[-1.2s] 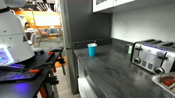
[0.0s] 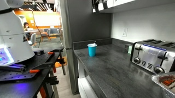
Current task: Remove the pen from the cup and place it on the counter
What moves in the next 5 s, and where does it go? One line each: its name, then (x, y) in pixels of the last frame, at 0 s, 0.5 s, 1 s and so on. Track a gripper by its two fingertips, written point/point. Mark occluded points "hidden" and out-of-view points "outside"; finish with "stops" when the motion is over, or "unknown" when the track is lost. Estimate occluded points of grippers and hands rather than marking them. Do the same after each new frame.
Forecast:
gripper: (106, 8)/(99, 14) (100, 33)/(93, 33) (99, 39)/(92, 38) (99, 39)/(92, 38) (96, 40)/(88, 40) (92, 43)/(87, 42) (93, 44)/(90, 43) (95, 46)/(92, 45) (95, 48)/(92, 47) (96, 47)/(94, 46) (95, 44)/(93, 43)

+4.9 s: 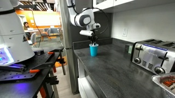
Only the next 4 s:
white marker pen with black cap: (93, 46) (97, 44) (100, 42) (99, 44) (94, 47) (90, 50) (92, 55) (95, 59) (99, 63)
gripper: (95, 45)/(94, 44) (98, 37)/(97, 37) (103, 31)/(101, 31) (96, 43)/(94, 42) (91, 42)/(90, 41) (93, 49)/(92, 48) (95, 54)/(95, 53) (99, 58)/(99, 56) (105, 56)/(102, 53)

